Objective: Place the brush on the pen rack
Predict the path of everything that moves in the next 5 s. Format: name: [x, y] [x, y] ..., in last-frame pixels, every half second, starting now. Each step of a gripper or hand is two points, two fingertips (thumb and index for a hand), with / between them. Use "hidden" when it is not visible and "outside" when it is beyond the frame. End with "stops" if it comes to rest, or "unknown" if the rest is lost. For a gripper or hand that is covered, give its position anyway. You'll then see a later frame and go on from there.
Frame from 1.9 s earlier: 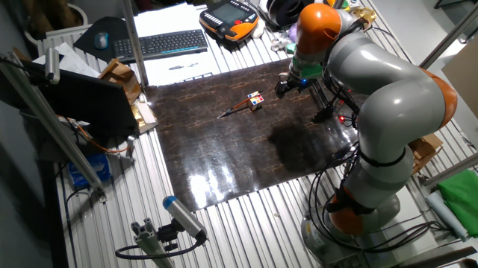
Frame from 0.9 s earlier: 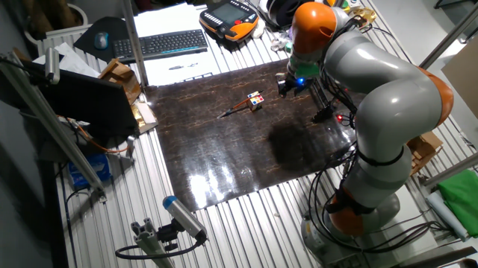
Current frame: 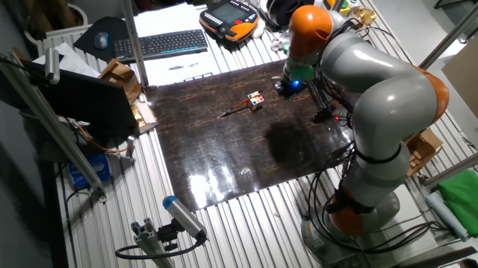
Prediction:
gripper: [283, 98]/[283, 98] [275, 100]/[275, 100] [269, 101]/[269, 101] [263, 104]/[263, 104] [259, 105]/[259, 105] [258, 105]/[258, 105] [257, 105]/[257, 105] [257, 105]/[257, 105] [257, 105]/[257, 105] [255, 104]/[255, 104] [248, 105]/[248, 105]

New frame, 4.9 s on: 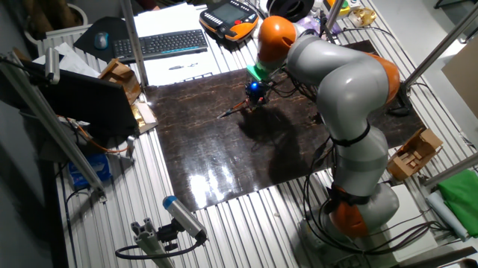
gripper: [250, 105]/[250, 105] [245, 104]/[245, 104] [241, 104]/[241, 104] [240, 104]/[240, 105] [237, 102]/[241, 108] [235, 102]/[241, 109] [234, 103]/[240, 110] [234, 103]/[239, 110] [234, 104]/[239, 110] [236, 107]/[237, 108] [238, 105]/[238, 106]

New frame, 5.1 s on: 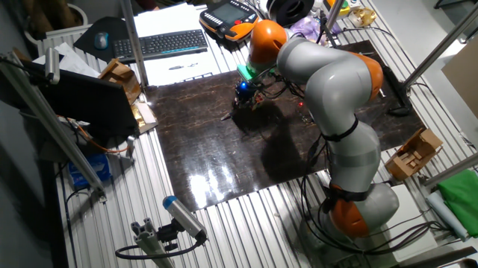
thin red-handled brush: [242, 105] [245, 103] [252, 99] [259, 96] [264, 94] [268, 93] [270, 93] [270, 93] [277, 85] [286, 79] [291, 76]
gripper: [239, 104]/[239, 105] [245, 99]/[246, 100] [252, 96]/[253, 97] [258, 95]/[259, 96] [264, 94]/[264, 95] [266, 95]/[266, 96] [266, 95]/[266, 96] [266, 94]/[267, 95] [274, 87]/[275, 88] [285, 79]/[286, 80] [291, 75]/[292, 76]

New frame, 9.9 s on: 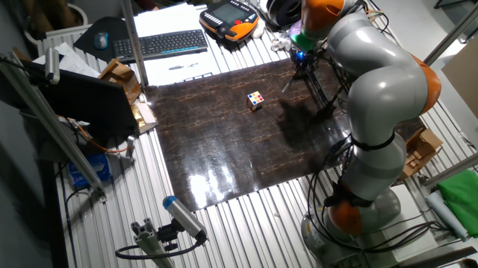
gripper: [296, 71]/[297, 72] [297, 72]/[298, 72] [298, 71]/[299, 72] [299, 71]/[300, 72] [299, 71]/[299, 72] [300, 70]/[301, 71] [301, 71]/[302, 72] [299, 69]/[305, 74] [299, 69]/[303, 72] [296, 70]/[296, 70] [292, 80]/[292, 80]

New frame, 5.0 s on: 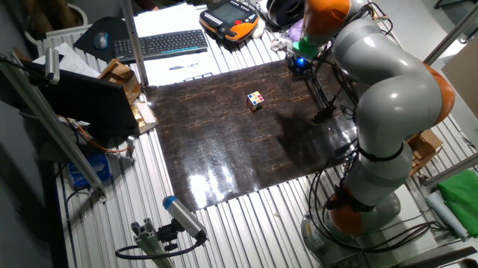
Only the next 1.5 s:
human hand: outside [176, 2]/[171, 6] [184, 2]/[182, 7] [197, 3]/[196, 8]

